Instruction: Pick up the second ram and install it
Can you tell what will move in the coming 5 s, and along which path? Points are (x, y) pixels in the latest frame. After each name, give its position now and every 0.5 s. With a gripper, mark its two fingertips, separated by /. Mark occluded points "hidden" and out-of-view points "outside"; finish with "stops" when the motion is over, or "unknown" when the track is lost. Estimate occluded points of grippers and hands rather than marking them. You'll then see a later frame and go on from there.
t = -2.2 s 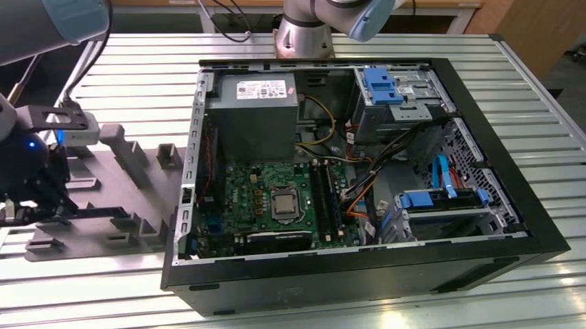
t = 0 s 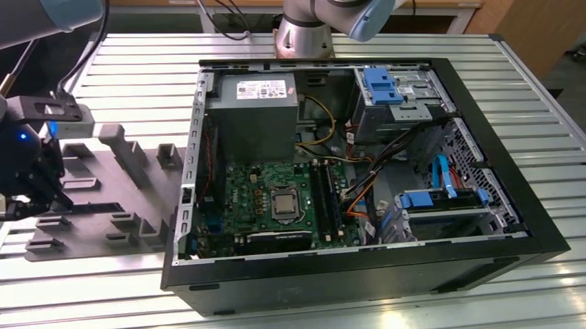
RAM stick: (76, 210) (75, 209) (73, 208) (73, 207) (72, 206) (70, 206) (69, 204) (68, 203) (67, 202) stops
gripper: (68, 210)/(68, 211) (67, 210)/(66, 210) (66, 209)/(65, 210) (64, 208)/(64, 209) (63, 206)/(63, 207) (61, 205)/(61, 206) (60, 204)/(60, 205) (59, 203)/(58, 204) (57, 202)/(57, 203) stops

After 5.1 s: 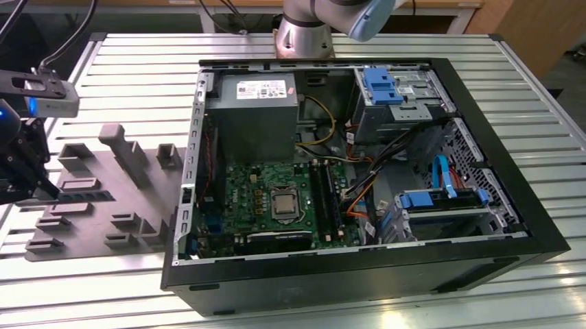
RAM stick: (64, 199) (63, 198) (62, 198) (61, 197) (60, 196) (60, 196) (58, 194) (56, 193) (55, 192) stops
gripper: (54, 199)/(53, 200) (52, 198)/(52, 199) (51, 197)/(51, 198) (51, 197)/(50, 198) (50, 196)/(50, 197) (49, 196)/(49, 197) (48, 195)/(48, 196) (47, 194)/(47, 195) (46, 193)/(45, 194) stops

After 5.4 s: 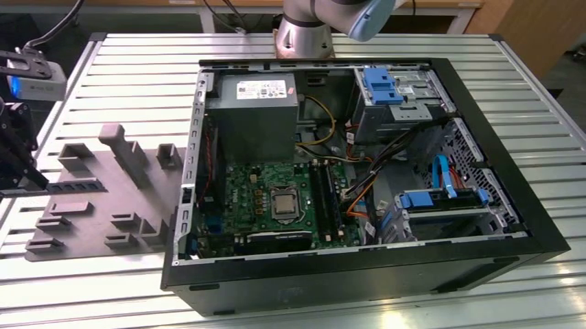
RAM stick: (51, 189) (50, 188) (49, 187) (48, 186) (47, 185) (44, 182) (42, 179) (39, 176) (36, 174) (34, 172) (31, 169)
gripper: (42, 190)/(42, 191) (41, 189)/(41, 190) (40, 188)/(39, 189) (38, 187)/(38, 187) (36, 185)/(35, 186) (33, 182)/(32, 183) (30, 180)/(29, 181) (27, 177)/(26, 178) (23, 175)/(23, 176) (20, 172)/(20, 173) (18, 171)/(17, 172)

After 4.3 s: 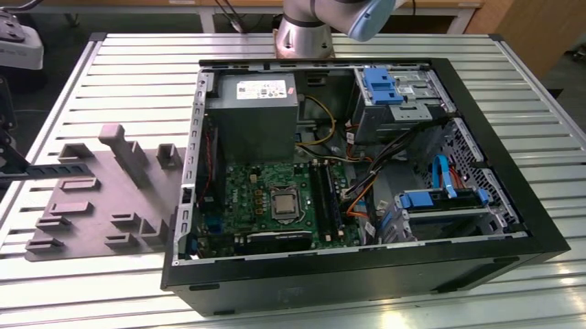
RAM stick: (35, 173) (32, 170) (30, 168) (27, 165) (25, 163) (22, 160) (20, 158) (17, 155) (14, 151) (10, 148) (7, 145)
gripper: (22, 173)/(21, 174) (19, 171)/(18, 172) (16, 169)/(16, 170) (13, 167)/(13, 168) (11, 165)/(10, 166) (8, 162)/(7, 163) (4, 159)/(4, 160) (1, 157)/(0, 158) outside outside outside

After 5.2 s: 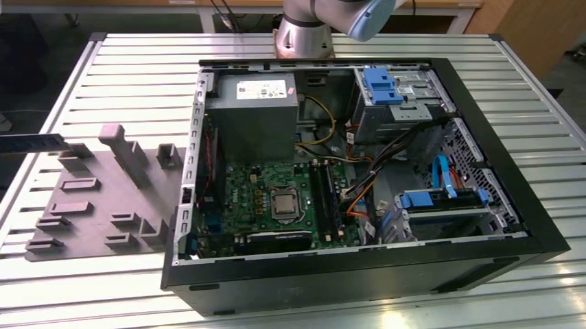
RAM stick: (6, 144) (3, 142) (1, 139) (1, 136) (0, 133) (0, 129) (0, 127) stops

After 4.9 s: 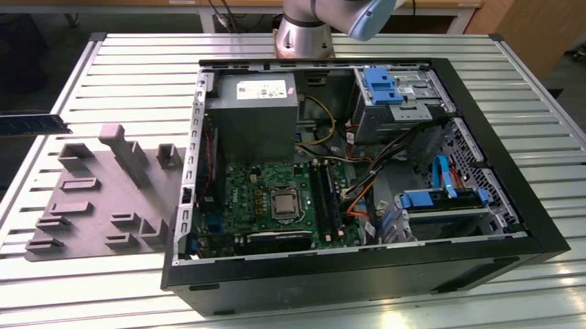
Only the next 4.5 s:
RAM stick: (3, 125) (8, 125) (12, 125) (16, 125) (21, 125) (26, 125) (31, 125) (37, 125) (41, 124) (46, 124)
gripper: outside outside outside outside (2, 127)/(2, 128) (8, 127)/(7, 128) (13, 127)/(12, 128) (18, 127)/(17, 128) (23, 127)/(23, 127) (28, 126)/(27, 127)

